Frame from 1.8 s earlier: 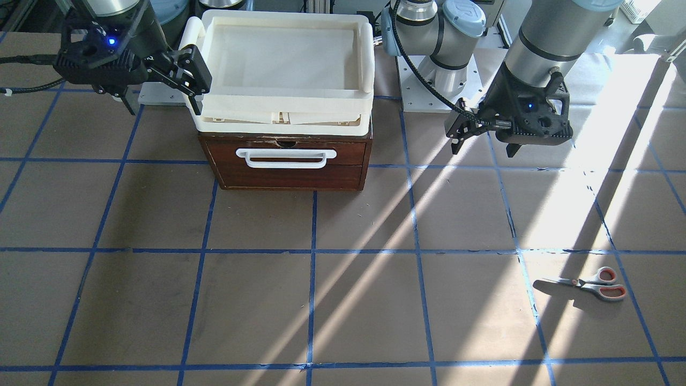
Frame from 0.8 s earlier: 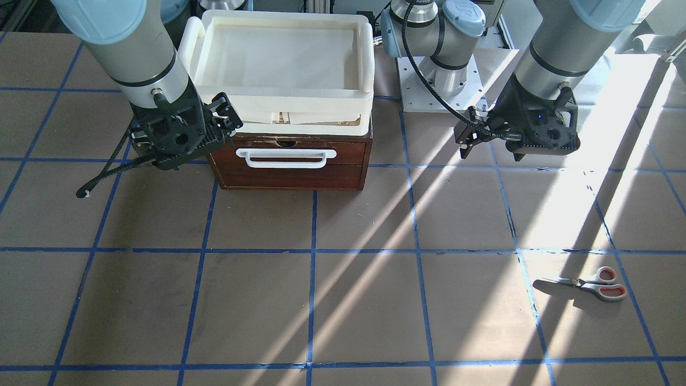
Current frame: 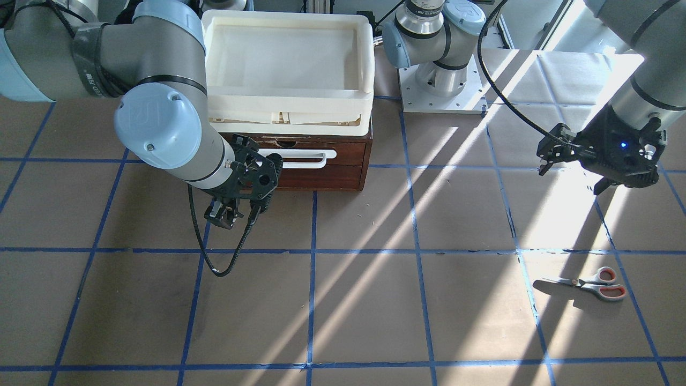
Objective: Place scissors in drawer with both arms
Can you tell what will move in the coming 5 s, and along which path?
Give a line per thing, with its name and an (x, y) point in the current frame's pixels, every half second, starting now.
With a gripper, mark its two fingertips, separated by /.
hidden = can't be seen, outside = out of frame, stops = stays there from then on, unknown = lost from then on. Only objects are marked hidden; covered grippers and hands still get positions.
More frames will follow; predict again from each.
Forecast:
wooden drawer with white handle: (286, 135) (286, 135) (286, 135) (286, 135) (286, 135) (286, 137) (286, 139) (286, 146) (286, 155) (286, 164) (287, 170)
robot's left gripper: (591, 191)/(541, 173) (617, 216)/(571, 189) (626, 252)/(591, 217) (620, 280)/(596, 242) (610, 290)/(591, 253) (598, 296)/(582, 259) (594, 301)/(578, 265) (590, 300)/(576, 266) (585, 292)/(579, 277) (592, 294)/(585, 280) (589, 290)/(582, 274)
robot's right gripper: (256, 167)/(240, 210) (280, 165)/(276, 208) (281, 160)/(281, 198) (285, 155)/(285, 192) (286, 155)/(286, 188) (287, 159)/(287, 188) (285, 170)/(286, 193) (287, 188)/(288, 210) (290, 200)/(290, 222) (288, 208)/(288, 232) (288, 212)/(288, 236)

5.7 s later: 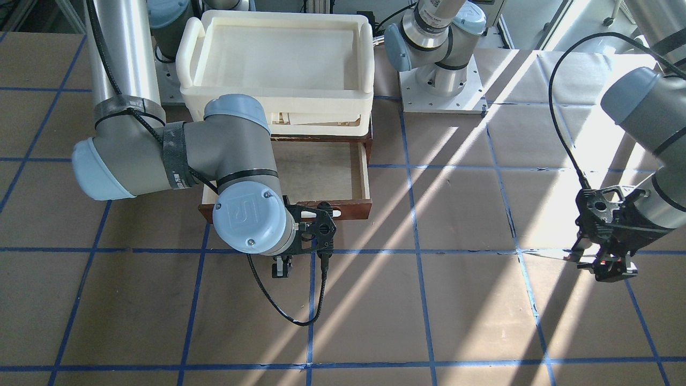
orange-handled scissors: (577, 259) (574, 256) (571, 252) (568, 249) (563, 247) (556, 245) (547, 243) (478, 230) (411, 211) (364, 193) (337, 181)
robot's left gripper: (578, 271)/(572, 254) (573, 262)/(567, 245) (572, 258)/(566, 241) (571, 258)/(565, 241) (565, 257)/(560, 240) (559, 257)/(554, 240) (546, 254)/(541, 237) (477, 245)/(475, 228) (405, 223)/(406, 207) (352, 202)/(356, 186) (325, 187)/(329, 172)
robot's right gripper: (288, 224)/(287, 251) (285, 234)/(285, 261) (286, 239)/(285, 270) (282, 242)/(281, 279) (270, 242)/(267, 288) (241, 241)/(234, 290) (213, 219)/(181, 265) (195, 197)/(135, 211) (186, 177)/(126, 170) (189, 154)/(133, 143) (191, 153)/(135, 142)

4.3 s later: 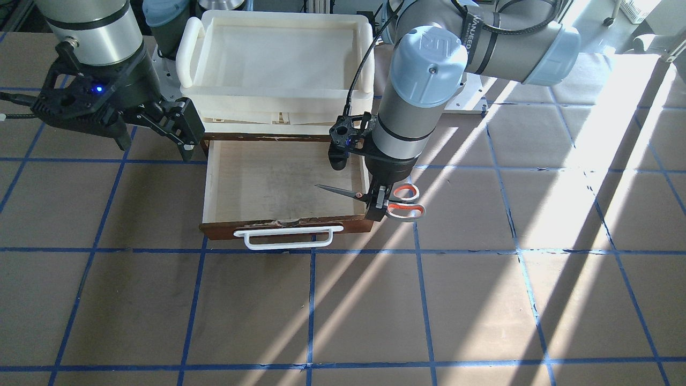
orange-handled scissors: (375, 198) (349, 186) (324, 175) (321, 179) (319, 183) (316, 187) stops
robot's left gripper: (372, 211)/(375, 195) (334, 192)/(338, 177) (319, 184)/(323, 169) (315, 185)/(320, 170) (314, 187)/(318, 172) (311, 187)/(316, 172) (309, 191)/(314, 153) (337, 194)/(320, 153) (423, 198)/(376, 170) (497, 194)/(442, 184) (524, 184)/(471, 182)

